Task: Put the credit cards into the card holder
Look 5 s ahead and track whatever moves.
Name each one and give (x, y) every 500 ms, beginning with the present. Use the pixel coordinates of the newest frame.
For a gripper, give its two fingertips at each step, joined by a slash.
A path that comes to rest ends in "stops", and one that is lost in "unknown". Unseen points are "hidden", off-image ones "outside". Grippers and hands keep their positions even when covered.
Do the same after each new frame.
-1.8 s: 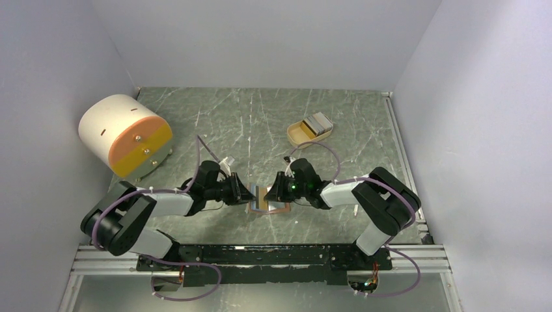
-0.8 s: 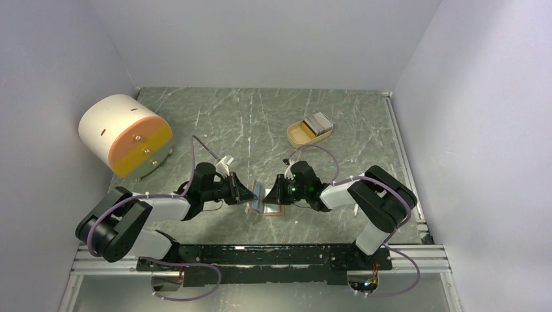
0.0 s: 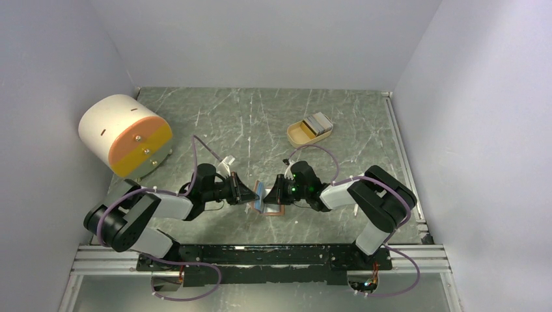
robot's right gripper: (263, 201)/(265, 201) (263, 201)/(265, 201) (268, 198)/(272, 198) (280, 189)/(286, 189) (271, 189)/(275, 189) (269, 189)/(275, 188) (273, 141)/(286, 140) (301, 126)/(317, 121) (309, 131)/(324, 123) (312, 129)/(322, 124) (313, 128)/(320, 124)

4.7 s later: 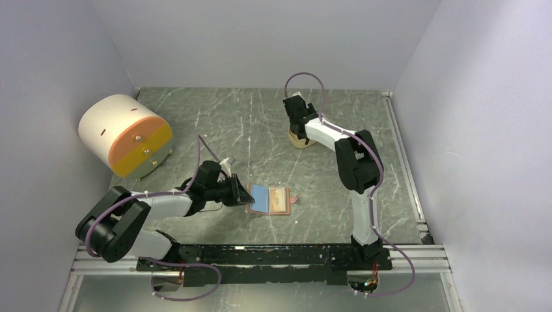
gold credit card with black stripe: hidden hidden hidden (296, 137) (288, 149) (276, 171) (267, 189) (269, 191) (268, 193) (267, 197) (269, 199)
robot's right gripper: (312, 129)/(321, 124) (314, 126)/(319, 123) (314, 126)/(315, 126) (305, 128)/(305, 128) (285, 155)/(285, 155) (271, 186)/(271, 186) (270, 191)/(270, 191) (272, 193)/(273, 193) (271, 196)/(271, 196) (270, 200)/(270, 200) (273, 203)/(273, 203)

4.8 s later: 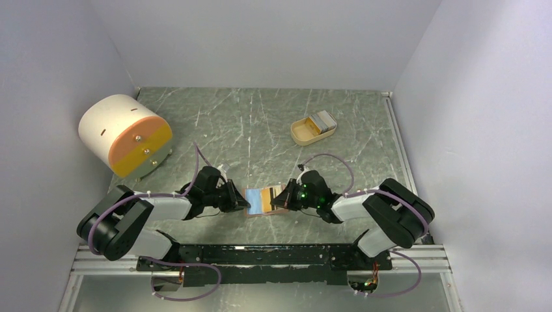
gold credit card with black stripe: (269, 199) (268, 200) (265, 201) (264, 201) (262, 201) (260, 201) (258, 200) stops
robot's right gripper: (272, 202)/(272, 203) (272, 203)/(273, 203) (267, 203)/(268, 204) (266, 201)/(272, 202) (265, 202)/(270, 202) stops

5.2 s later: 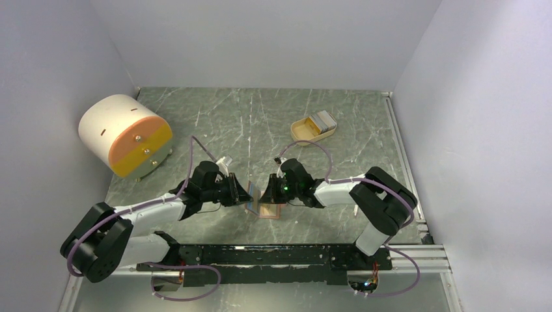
robot's right gripper: (261, 200)/(262, 200) (261, 200)/(262, 200) (260, 200)/(262, 200) (260, 200)/(262, 200) (259, 200)/(262, 200) (267, 195)/(273, 195) (267, 198)/(271, 198) (265, 198)/(268, 198) (262, 198)/(265, 198) (263, 198)/(267, 198) (269, 198)/(272, 198)

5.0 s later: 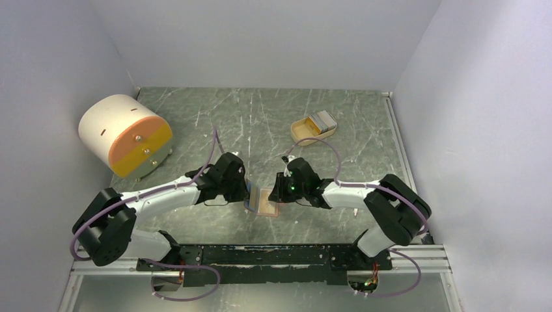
robot's left gripper: (250, 198)/(250, 198) (262, 199)/(263, 199) (256, 198)/(256, 198) (247, 199)/(250, 198) (249, 205)/(251, 204) stops
robot's right gripper: (269, 198)/(272, 198) (266, 197)/(269, 197) (279, 181)/(287, 181) (293, 131)/(308, 131) (304, 120)/(321, 115) (312, 126)/(327, 119) (315, 127)/(327, 121) (317, 126)/(326, 121) (318, 125)/(324, 122) (317, 123)/(317, 123) (305, 132)/(305, 132)

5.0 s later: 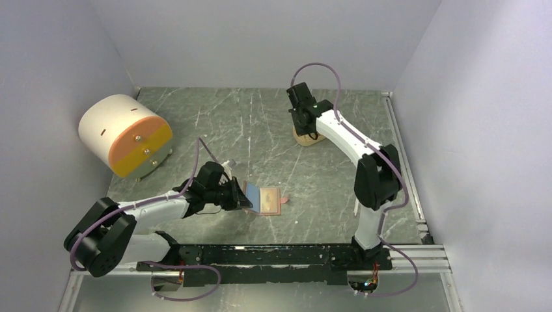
orange-gold credit card: hidden (278, 159) (271, 184) (265, 190) (264, 194) (265, 193) (265, 194) (264, 195) stops
robot's right gripper: (305, 132)/(305, 132) (281, 160)/(281, 160) (274, 186)/(275, 186) (269, 192)/(269, 192) (266, 195)/(267, 195) (270, 193)/(270, 193) (269, 195)/(269, 195) (270, 197)/(270, 197) (266, 197)/(266, 197) (262, 194)/(265, 195) (266, 192)/(270, 193)

